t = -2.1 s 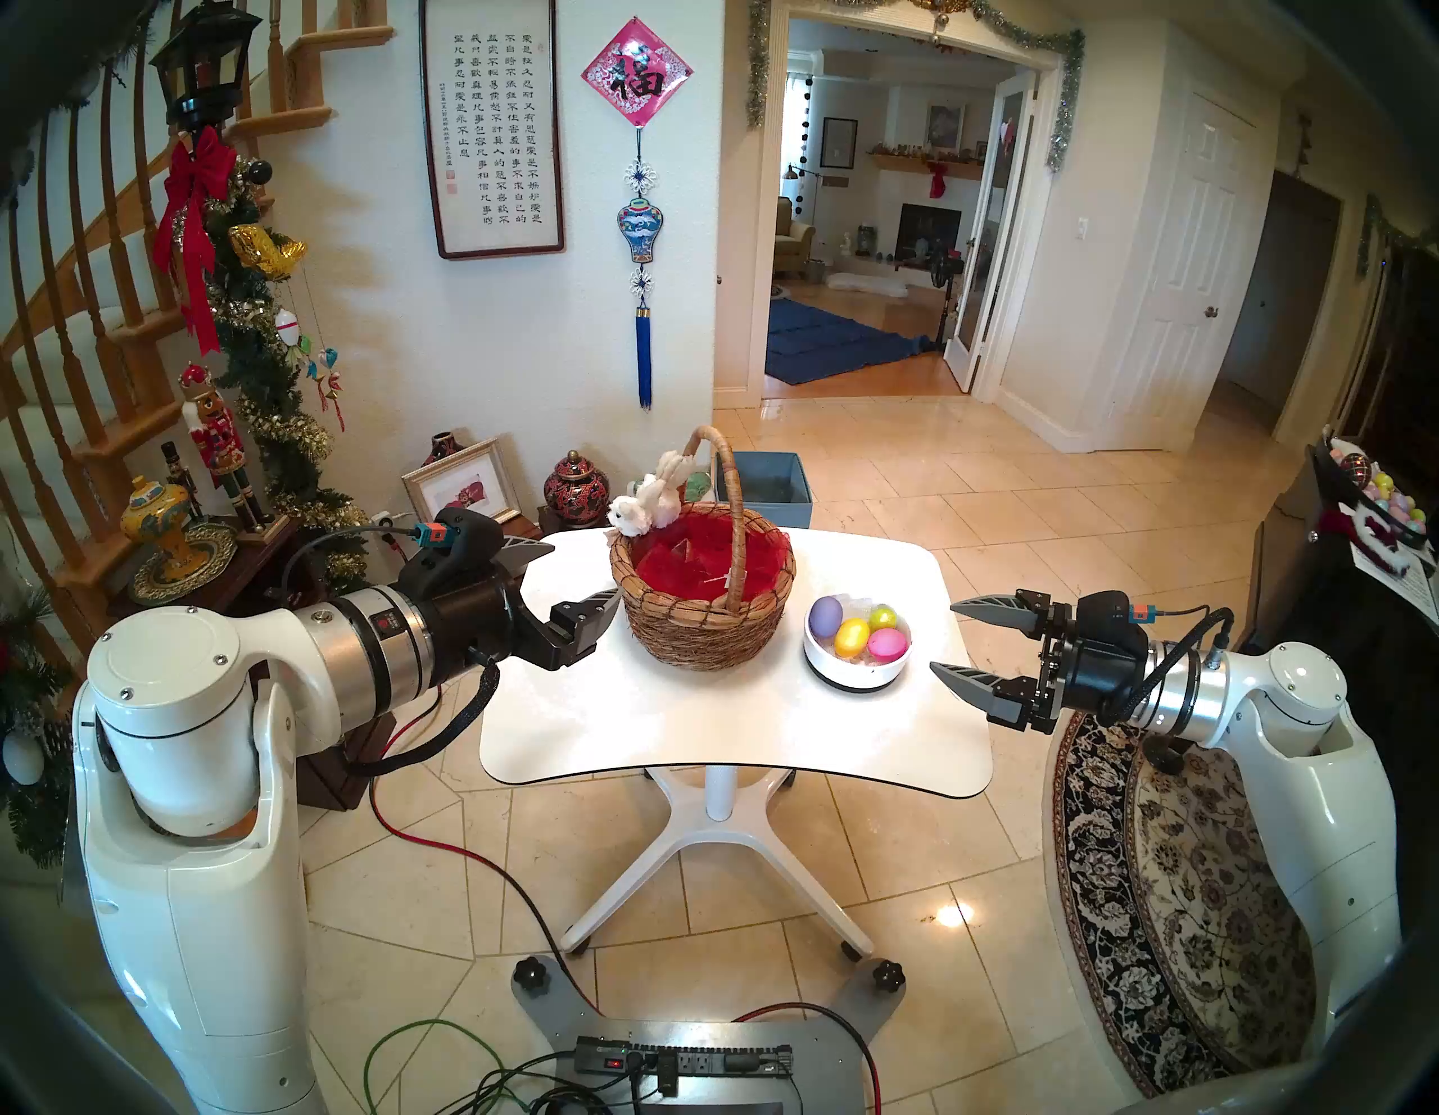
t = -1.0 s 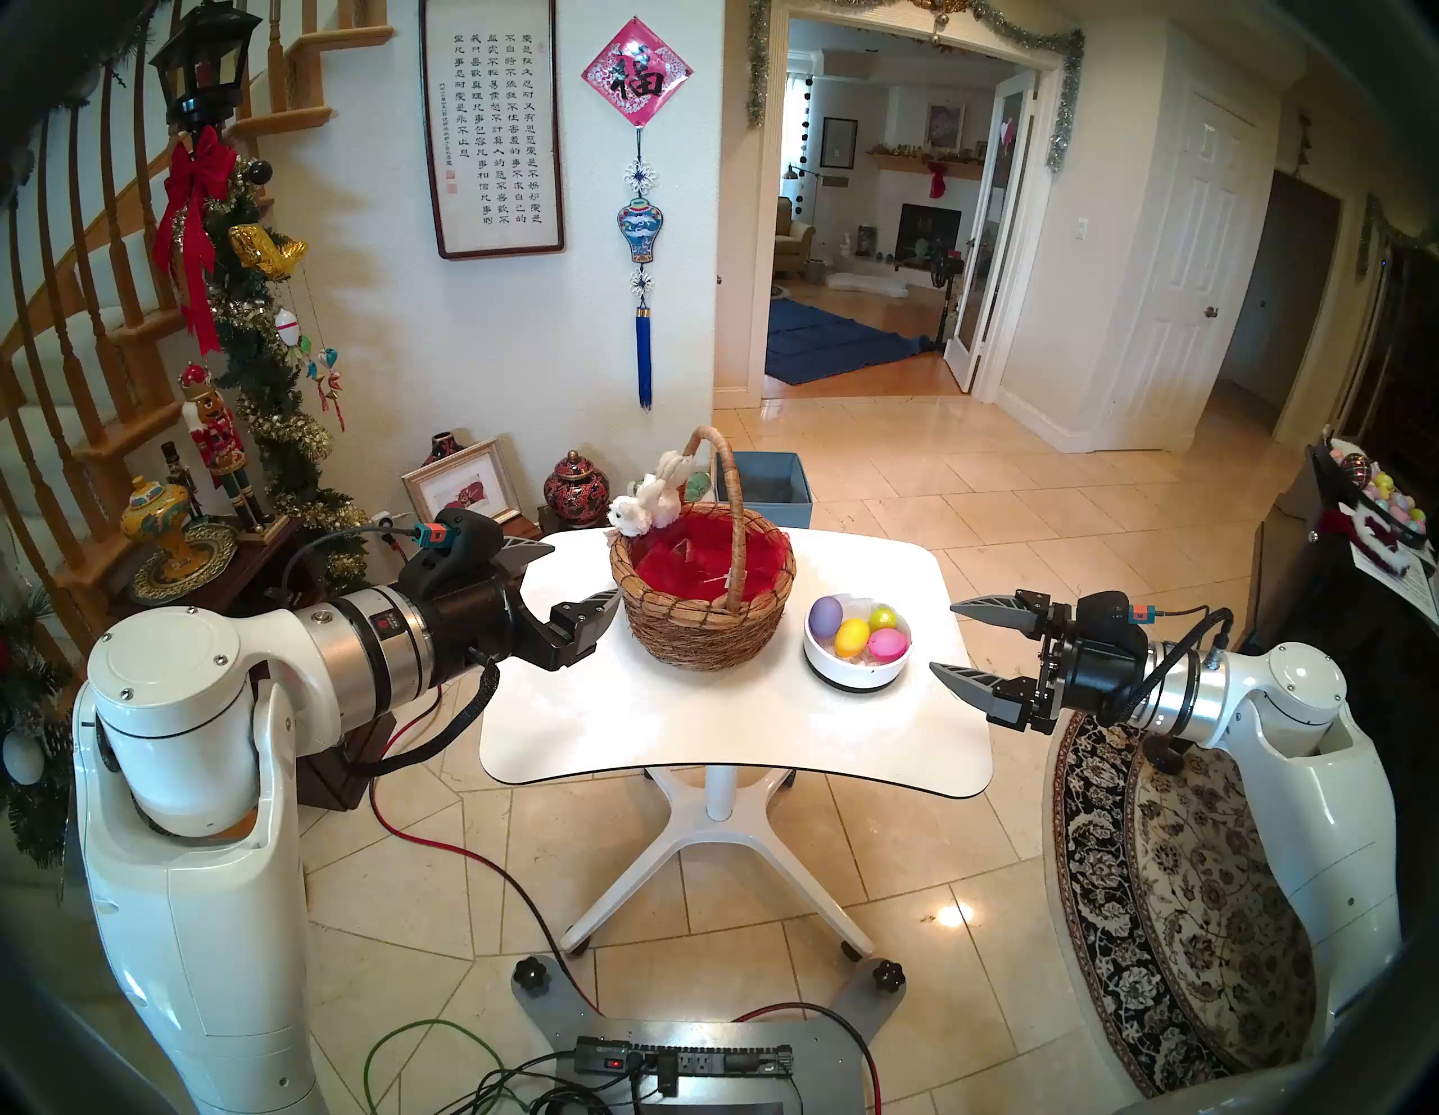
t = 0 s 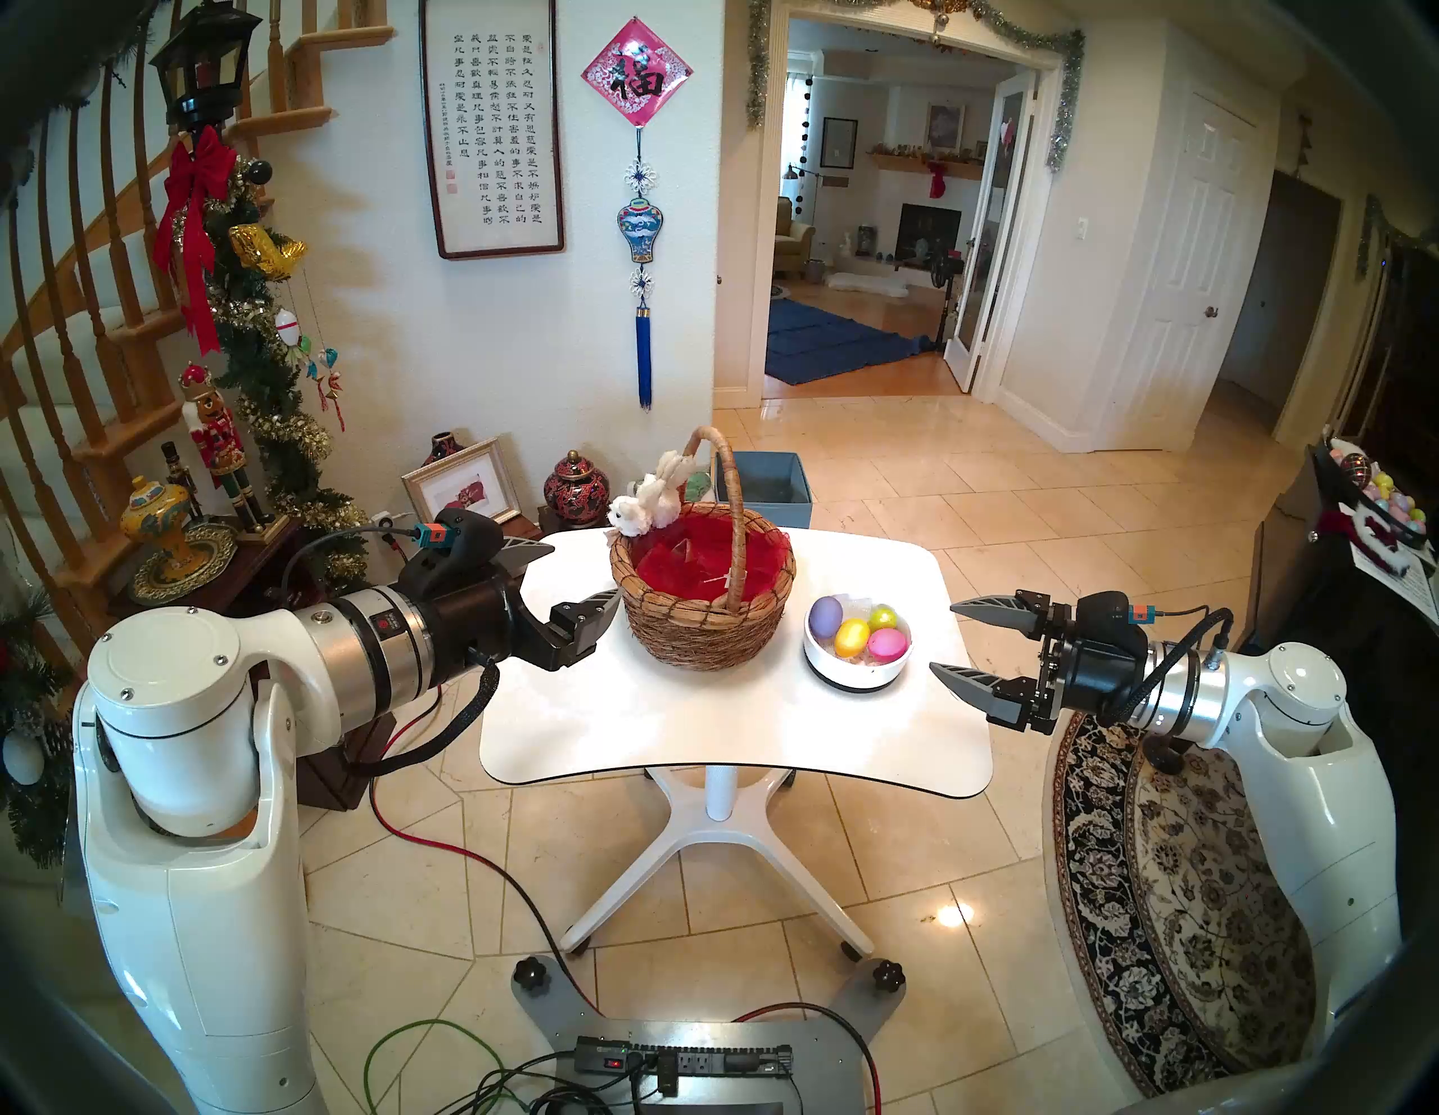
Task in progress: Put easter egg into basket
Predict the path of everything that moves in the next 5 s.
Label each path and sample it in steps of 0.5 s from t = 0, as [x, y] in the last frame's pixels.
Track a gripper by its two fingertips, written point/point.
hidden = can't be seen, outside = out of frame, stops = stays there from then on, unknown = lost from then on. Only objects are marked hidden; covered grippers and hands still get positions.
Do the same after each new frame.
robot's right gripper: [992, 620]/[977, 676] [992, 620]/[977, 676] [979, 621]/[965, 675] [954, 610]/[936, 660] [939, 592]/[917, 634] [906, 595]/[880, 633] [901, 592]/[873, 627] [888, 600]/[859, 635] [878, 586]/[849, 620] [865, 586]/[838, 617] [864, 592]/[834, 623]

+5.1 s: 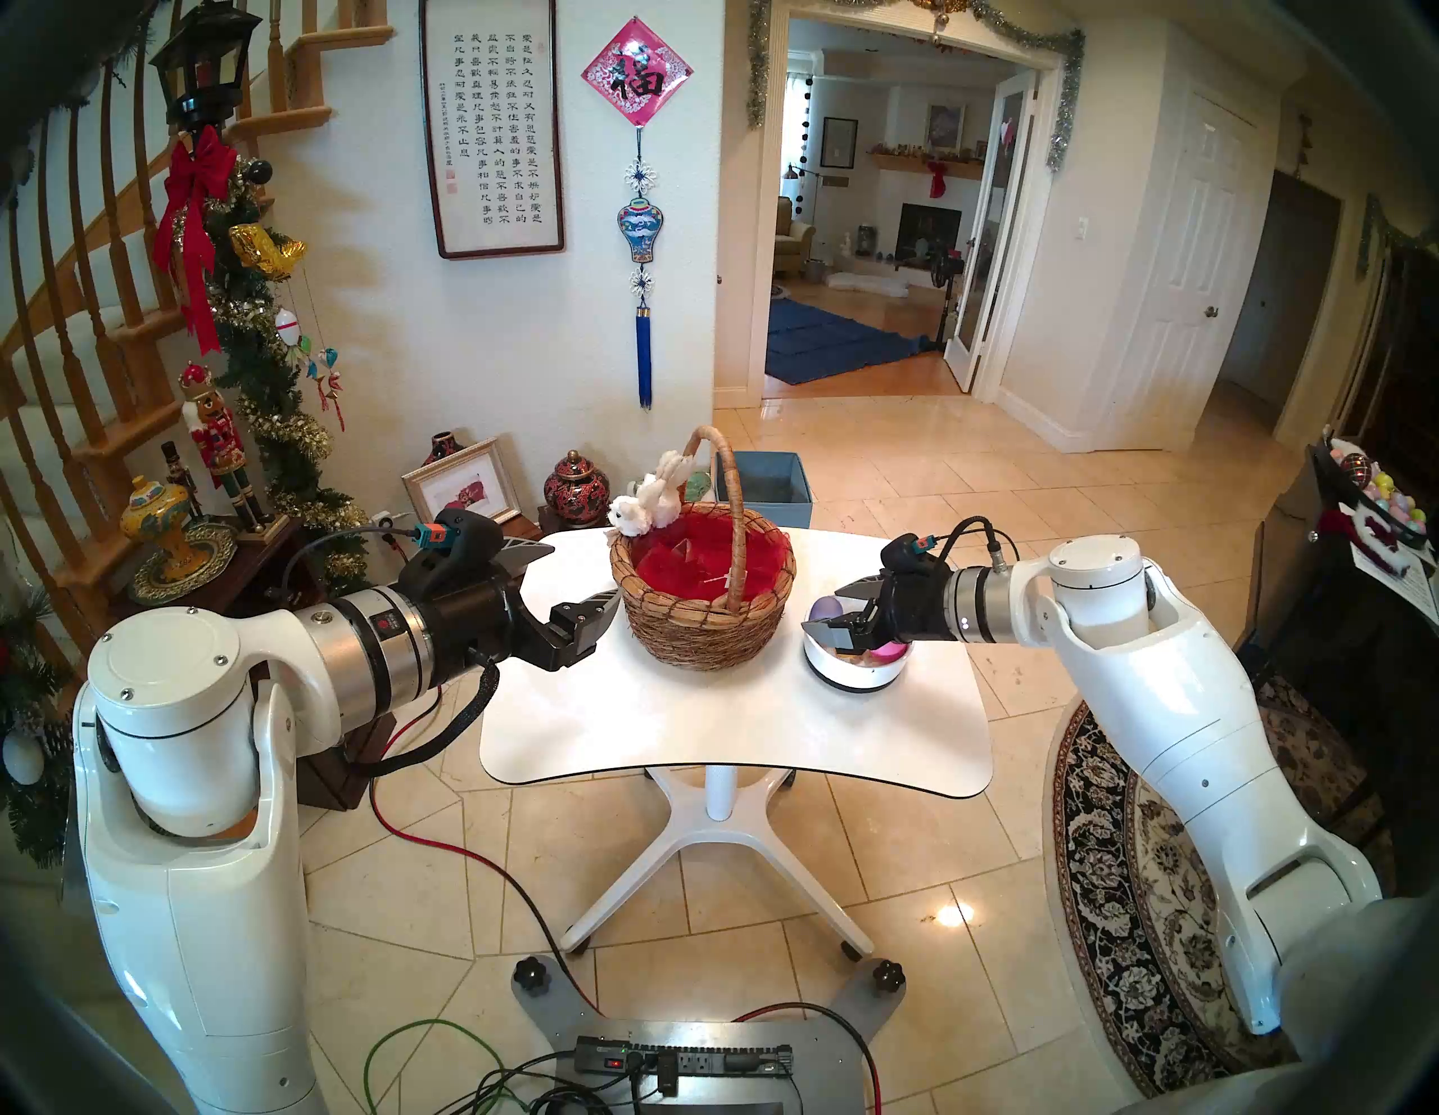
purple egg: [825, 616] [825, 616] [825, 616] [825, 616] [825, 616] [825, 616] [825, 618] [828, 606] [831, 594] [831, 583] [822, 563]
robot's right gripper: [862, 594]/[833, 625] [863, 593]/[832, 624] [866, 594]/[835, 625] [867, 594]/[835, 625] [868, 596]/[836, 626] [863, 606]/[837, 629] [858, 609]/[842, 624] [861, 596]/[846, 610] [867, 585]/[851, 600] [867, 574]/[851, 589] [869, 550]/[850, 565]

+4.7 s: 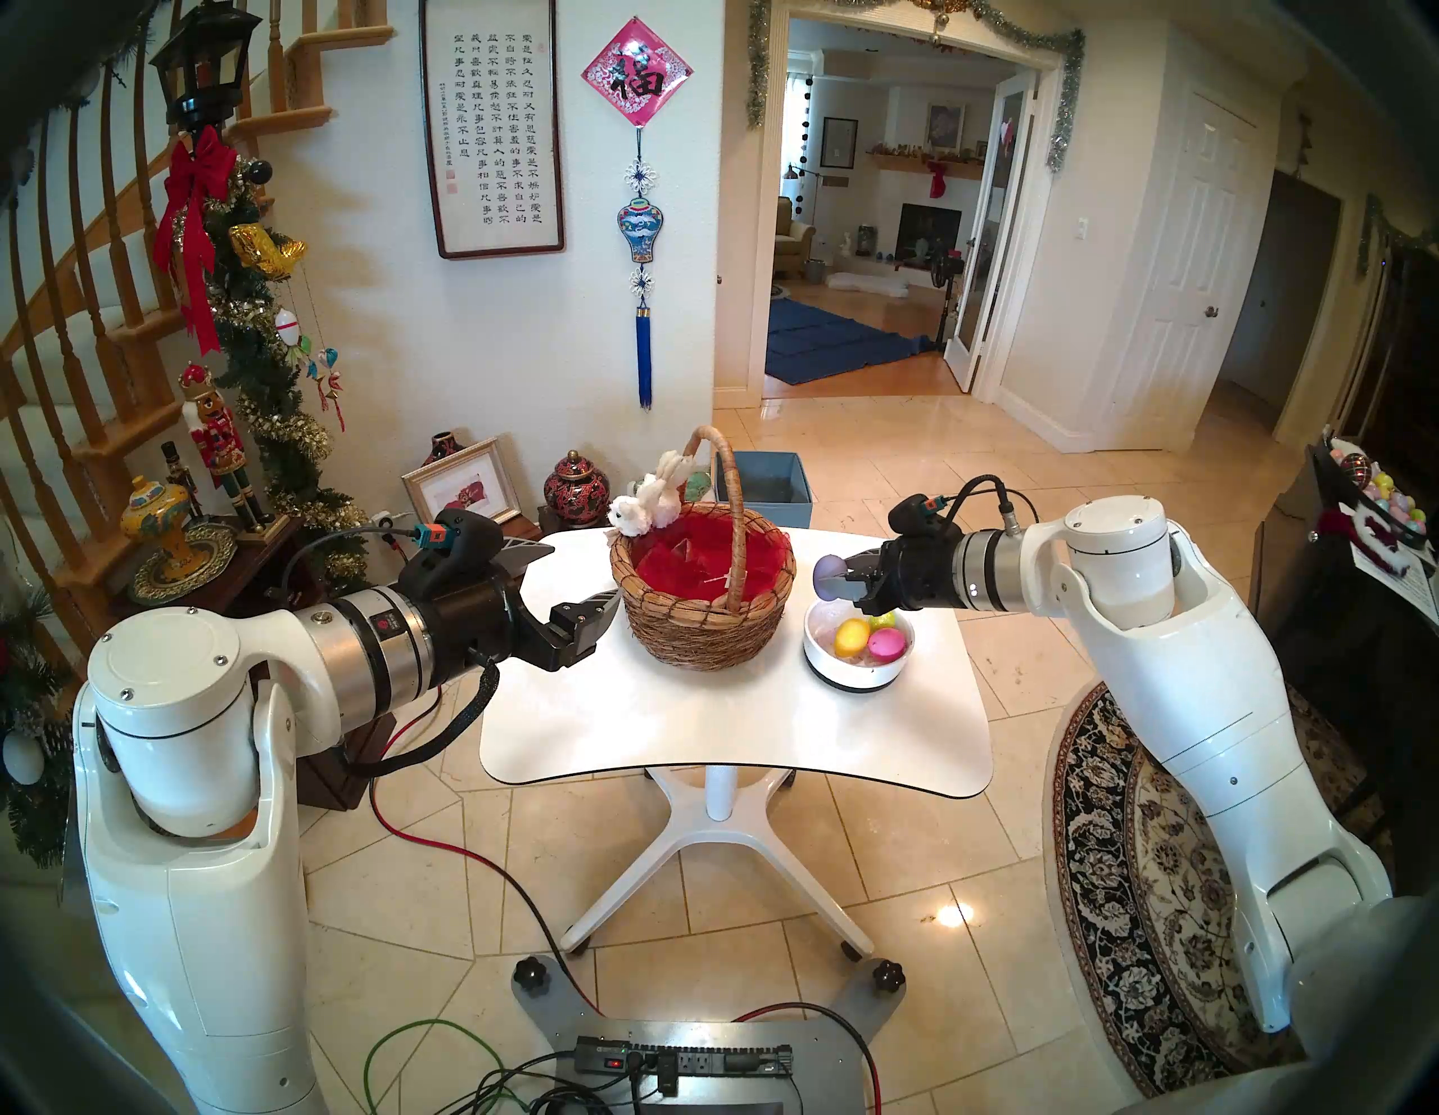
purple egg: [830, 578] [817, 554] [801, 532] [781, 513] [761, 495] [746, 496] [739, 529] [733, 555] stops
robot's right gripper: [867, 566]/[850, 581] [861, 542]/[844, 556] [831, 516]/[812, 531] [810, 491]/[790, 505] [792, 460]/[773, 475] [777, 480]/[758, 493] [764, 492]/[746, 506] [777, 478]/[740, 507] [797, 473]/[759, 503] [811, 480]/[770, 509] [837, 502]/[795, 530]

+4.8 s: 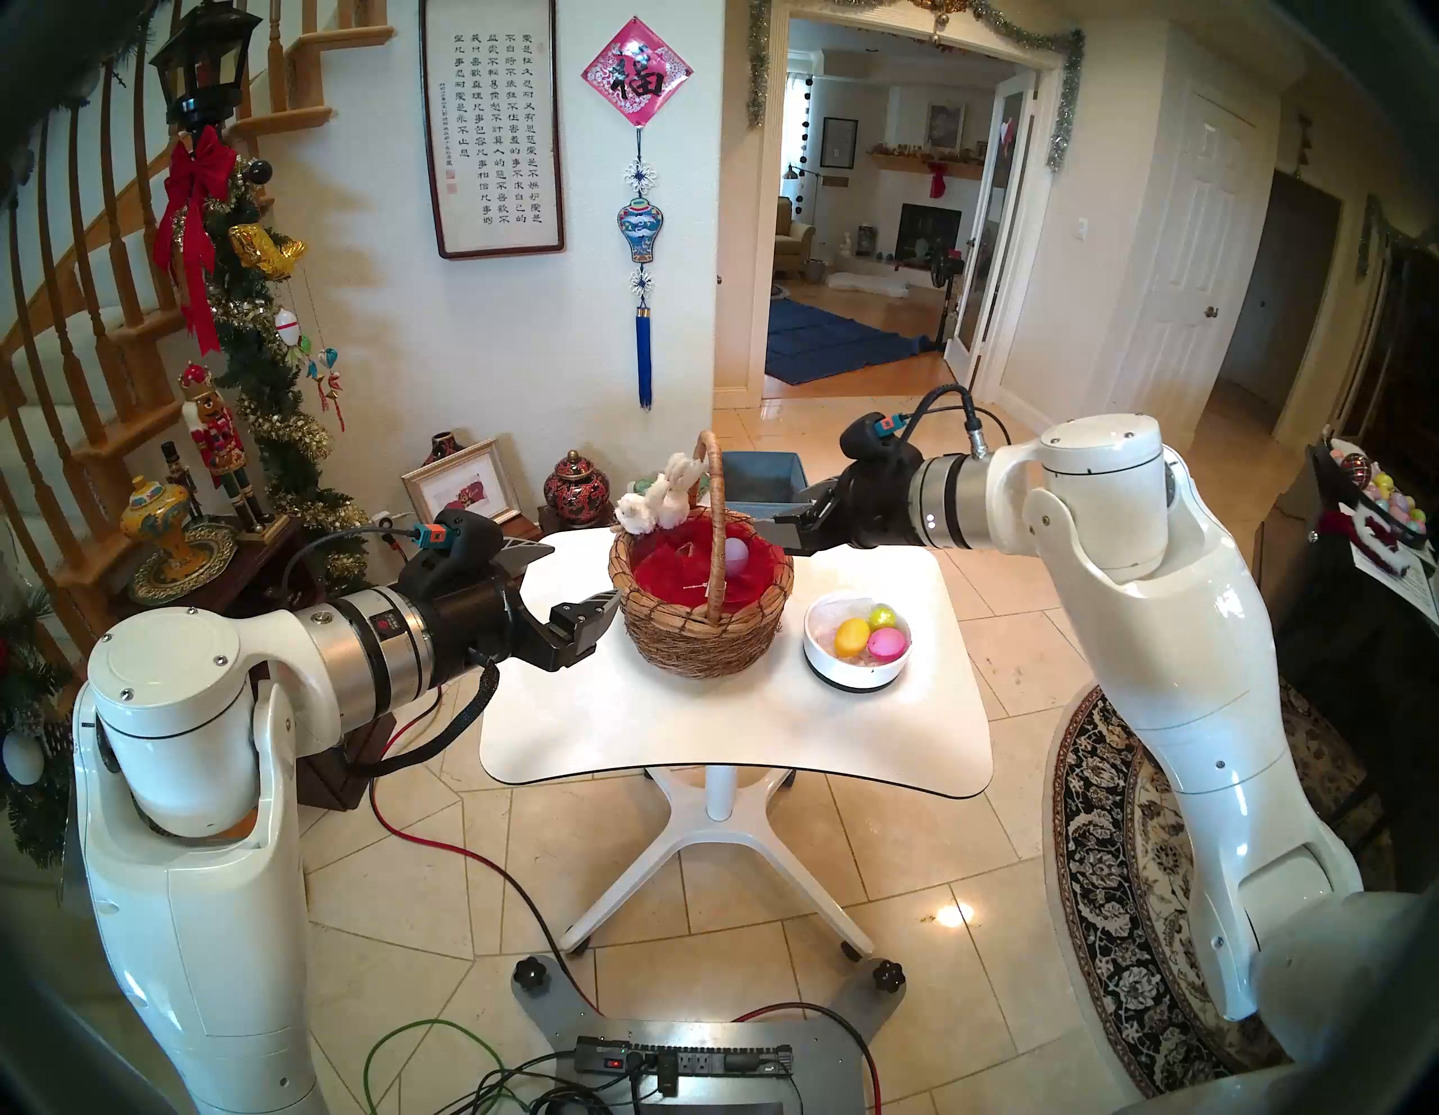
robot's right gripper: [827, 492]/[785, 520] [849, 519]/[806, 547] [865, 541]/[821, 567] [870, 554]/[824, 578] [882, 570]/[834, 592] [895, 586]/[846, 607] [905, 600]/[854, 619] [905, 611]/[854, 628] [907, 607]/[856, 623] [904, 616]/[854, 631] [900, 623]/[852, 637]

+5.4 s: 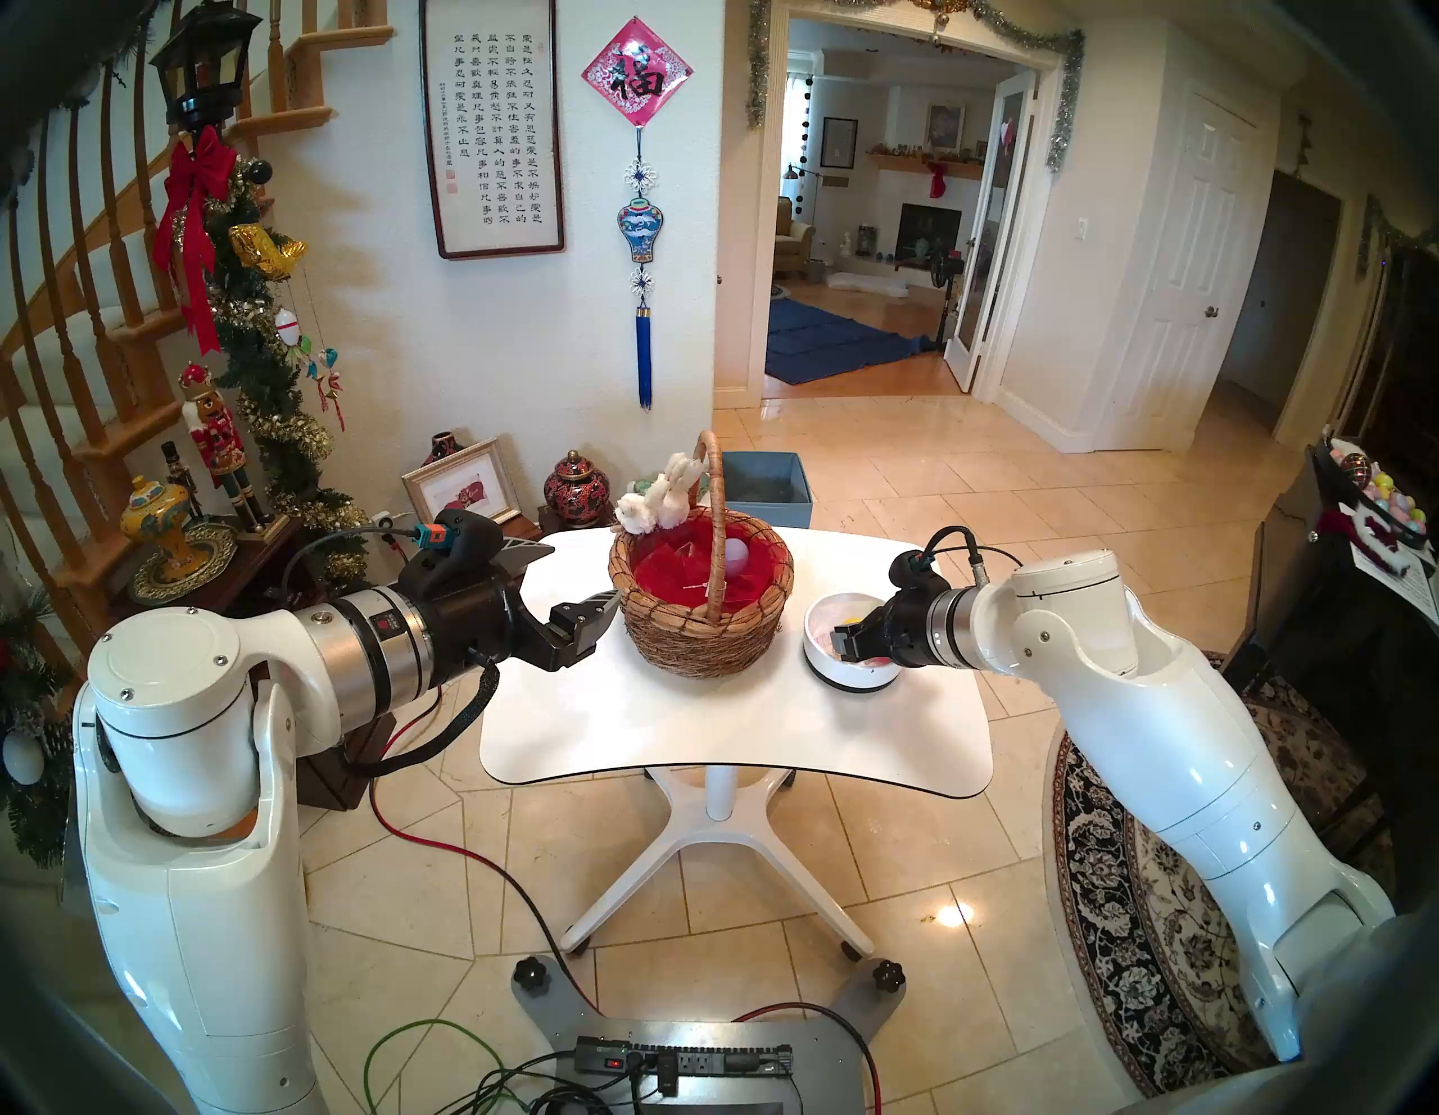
robot's right gripper: [897, 622]/[850, 635] [895, 624]/[852, 637] [896, 624]/[854, 636] [902, 617]/[861, 631] [912, 611]/[870, 626] [907, 616]/[866, 631] [913, 616]/[873, 631] [919, 620]/[879, 635] [919, 630]/[879, 646] [916, 632]/[881, 648] [919, 612]/[890, 625]

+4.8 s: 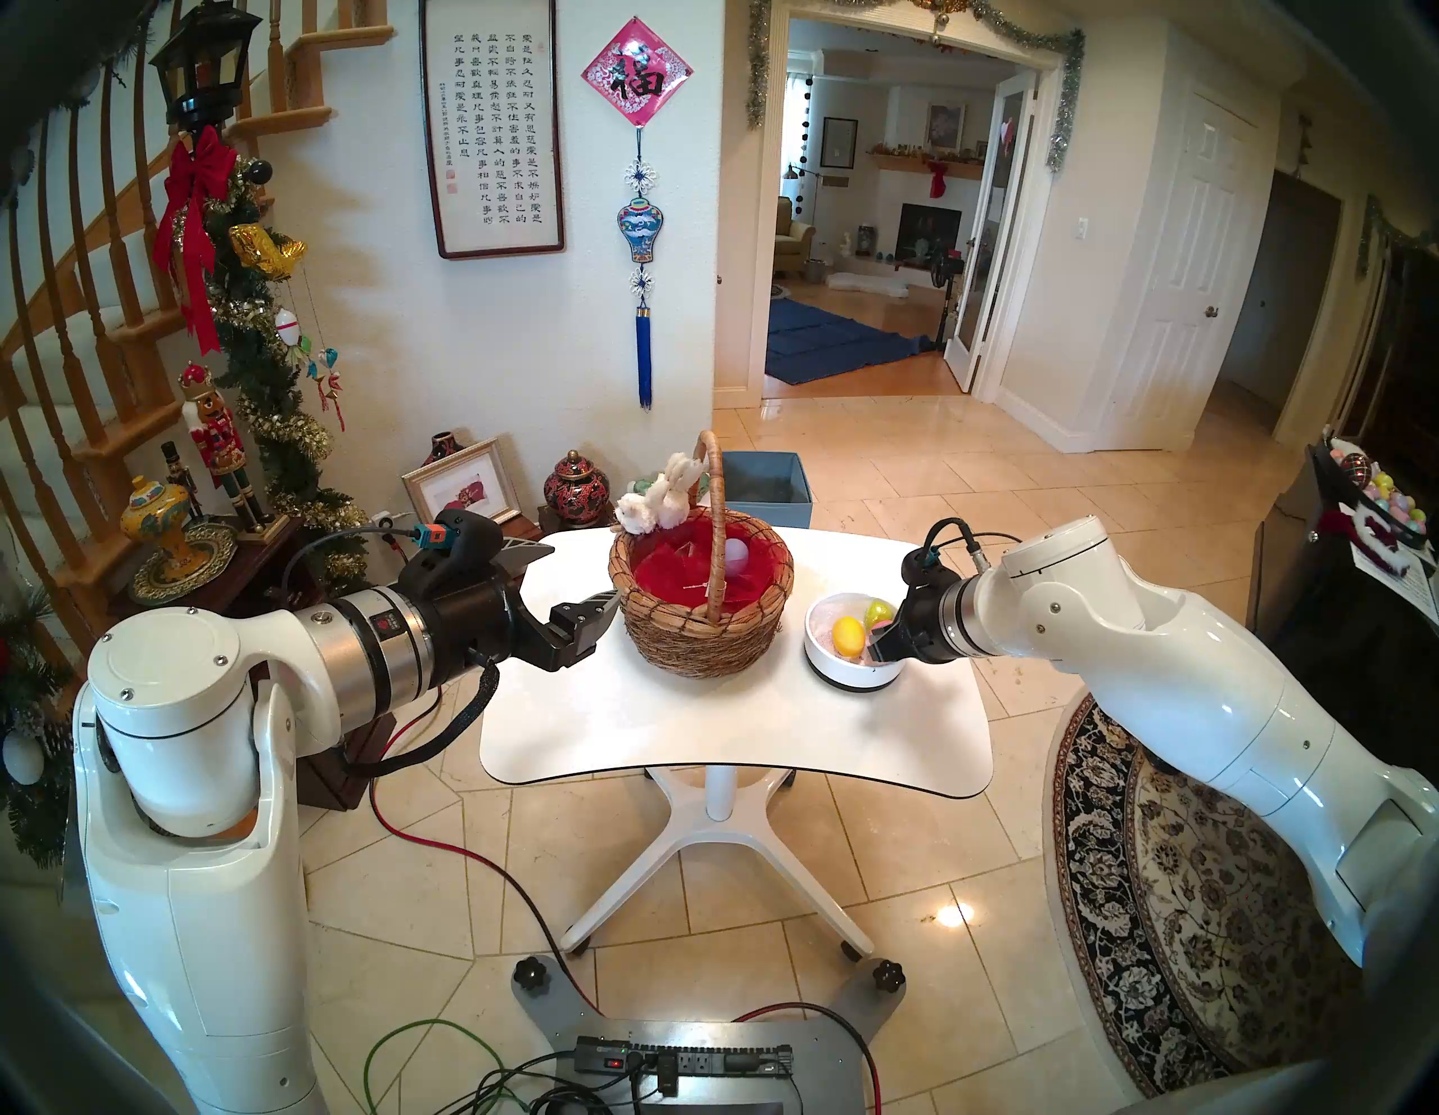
pink egg: [884, 636] [862, 598] [840, 560] [818, 521] [788, 509] [758, 497] [739, 492] [736, 497] stops
robot's right gripper: [917, 625]/[888, 637] [916, 591]/[886, 604] [903, 551]/[872, 565] [855, 508]/[825, 524] [815, 502]/[788, 520] [772, 477]/[746, 494] [761, 472]/[735, 490] [760, 478]/[735, 496] [767, 495]/[743, 513] stops

